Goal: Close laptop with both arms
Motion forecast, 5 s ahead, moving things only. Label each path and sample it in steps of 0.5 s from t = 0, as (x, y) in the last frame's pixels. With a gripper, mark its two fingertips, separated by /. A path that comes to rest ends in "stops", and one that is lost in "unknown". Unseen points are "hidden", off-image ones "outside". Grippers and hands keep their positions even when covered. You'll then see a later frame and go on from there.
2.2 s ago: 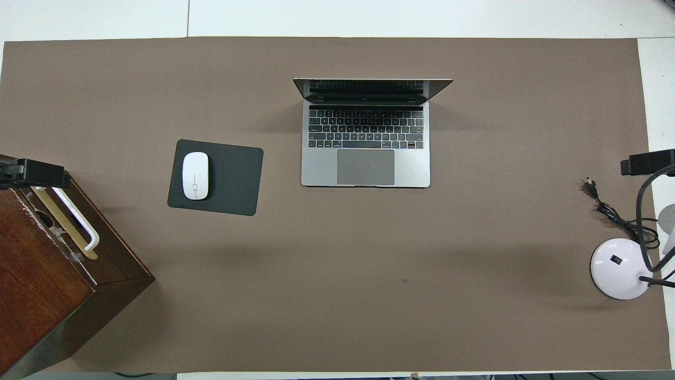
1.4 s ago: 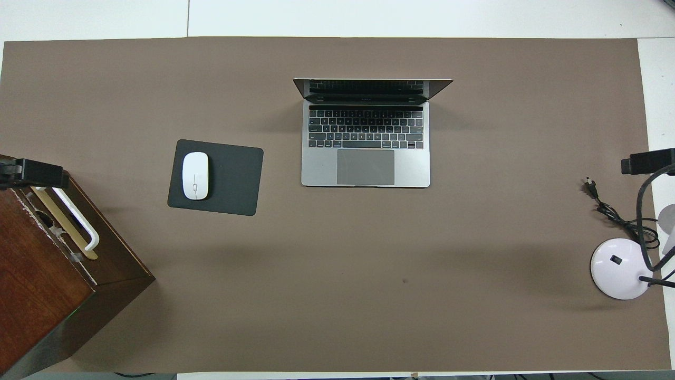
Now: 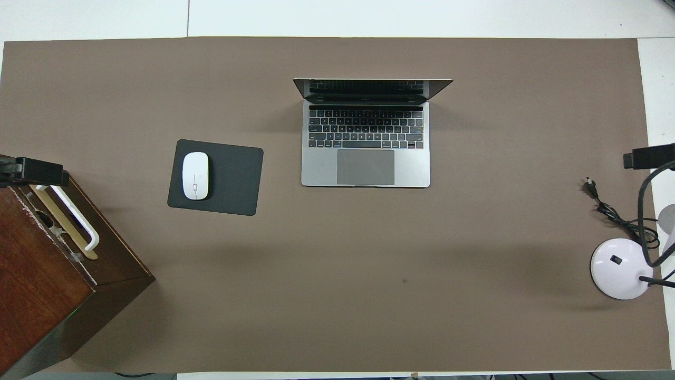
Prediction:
robot's left gripper: (61, 179)/(3, 180) (67, 178)/(9, 180) (54, 176)/(32, 177) (44, 149)/(44, 149) (68, 137)/(67, 137) (154, 158)/(153, 158) (224, 181)/(223, 181) (276, 188)/(276, 188) (288, 182)/(288, 182) (300, 172)/(300, 171) (311, 166)/(311, 166)
robot's right gripper: outside/(629, 160) outside/(630, 156) outside/(641, 135) (655, 103)/(655, 103) (610, 59)/(610, 60) (540, 21)/(539, 21) (486, 11)/(486, 11) (426, 27)/(426, 27) (403, 29)/(403, 29) (379, 39)/(378, 39) (378, 42)/(377, 42)

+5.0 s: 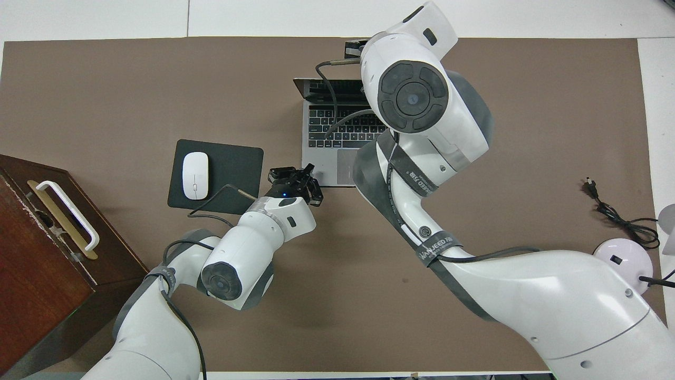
robot's right gripper: (378, 42)/(378, 42) (375, 41)/(374, 41) (369, 60)/(369, 60) (363, 88)/(362, 88) (360, 109)/(360, 109) (361, 138)/(361, 138) (360, 161)/(360, 161) (359, 161)/(359, 161) (397, 147)/(396, 147) (533, 111)/(532, 111) outside/(650, 129)

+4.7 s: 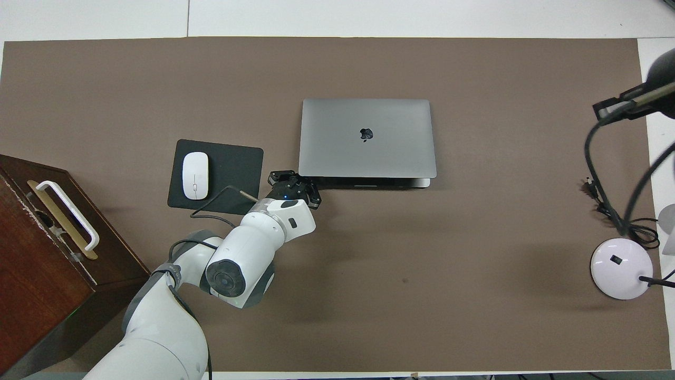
robot's left gripper: (309, 170)/(309, 170) (302, 172)/(302, 171) (279, 177)/(278, 177) (217, 169)/(204, 165) (154, 172)/(106, 167) (88, 168)/(37, 172) (51, 182)/outside (58, 185)/(2, 186) (69, 179)/(13, 182) (63, 175)/(6, 179) (64, 175)/(7, 178)
robot's right gripper: (602, 115)/(601, 115) outside outside/(654, 176) outside/(647, 169) outside/(647, 168) outside/(640, 165) outside/(635, 169) outside/(635, 172) outside/(633, 173) stops

